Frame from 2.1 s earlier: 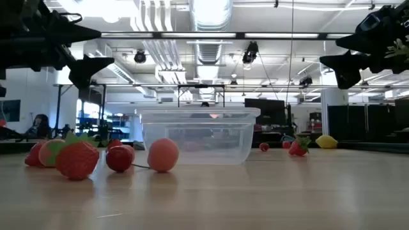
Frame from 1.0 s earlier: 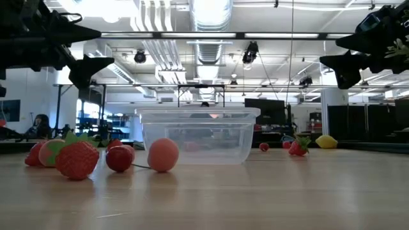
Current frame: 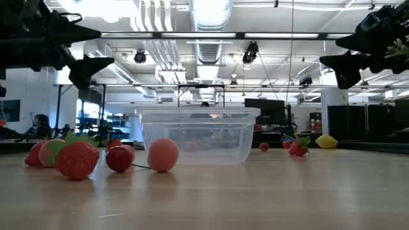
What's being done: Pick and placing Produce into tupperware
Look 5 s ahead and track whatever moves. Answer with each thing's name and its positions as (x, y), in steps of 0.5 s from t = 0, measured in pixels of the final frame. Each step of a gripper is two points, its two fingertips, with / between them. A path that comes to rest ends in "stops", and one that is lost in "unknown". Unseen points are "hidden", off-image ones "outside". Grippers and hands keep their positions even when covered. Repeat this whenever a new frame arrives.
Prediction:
robot's right gripper: (337, 59)/(322, 72) (341, 31)/(324, 46) (345, 2)/(328, 28) outside/(341, 7) outside/(338, 17) outside/(329, 11) (339, 49)/(341, 68) outside outside outside outside

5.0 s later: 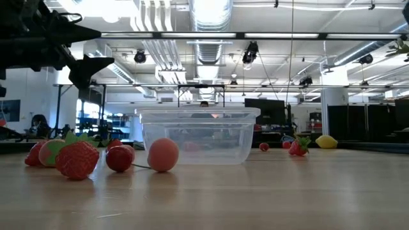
robot's right gripper: outside (404, 88)/(406, 95) (337, 59)/(355, 76) (347, 69)/(365, 83) (357, 71)/(375, 86) outside outside outside outside outside outside

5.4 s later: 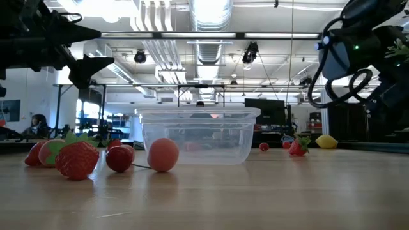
robot's right gripper: outside outside outside outside outside outside outside outside outside (393, 181)/(394, 179) (323, 149)/(326, 148)

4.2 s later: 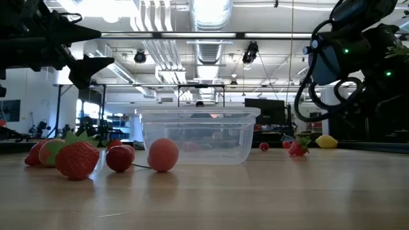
yellow banana: hidden hidden hidden (307, 138) (299, 140) (290, 142) stops
red strawberry with green leaves: (298, 147) (298, 147) (298, 147) (297, 147) (290, 147) (284, 146) hidden hidden hidden hidden hidden
robot's right gripper: outside (363, 170)/(366, 169) (301, 135)/(304, 135) (279, 139)/(282, 139) (280, 145)/(283, 145) (268, 131)/(271, 131) (270, 134)/(272, 133) (283, 136)/(284, 131) (317, 131)/(305, 127) (309, 143)/(299, 137) (308, 170)/(299, 158)

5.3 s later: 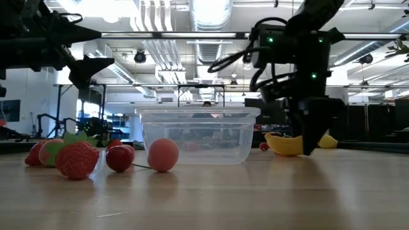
yellow banana: (291, 145) (292, 145) (292, 145) (292, 144) (276, 144) (261, 144) (245, 144) (245, 144) (249, 144) (258, 145) (265, 146)
clear plastic tupperware: (198, 135) (198, 135) (198, 135) (198, 135) (198, 135) (198, 135) (198, 135) (198, 135) (191, 135) (181, 135) (181, 135)
robot's right gripper: (298, 165)/(291, 154) (287, 159)/(286, 153) (280, 161)/(280, 155) (282, 168)/(282, 162) (280, 158)/(281, 155) (258, 119)/(259, 119) (259, 121)/(260, 120) (264, 135)/(262, 134) (238, 137)/(243, 136) (243, 151)/(249, 144) (248, 148)/(253, 141)

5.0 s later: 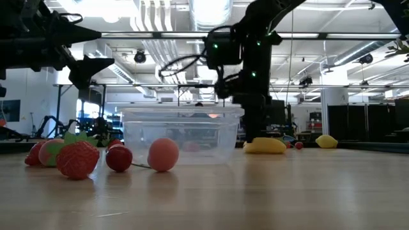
yellow banana: (265, 146) (265, 146) (265, 146) (265, 146) (264, 146) (264, 145) (263, 144) (250, 125) (231, 99) (207, 69) (173, 77)
robot's right gripper: (248, 148)/(253, 141) (262, 157)/(265, 150) (259, 159)/(261, 152) (256, 157)/(258, 153) (257, 157)/(259, 154) (256, 156)/(258, 153) (255, 154)/(257, 152) (242, 133)/(244, 135) (223, 103)/(226, 108) (192, 68)/(196, 78) (156, 82)/(166, 94)

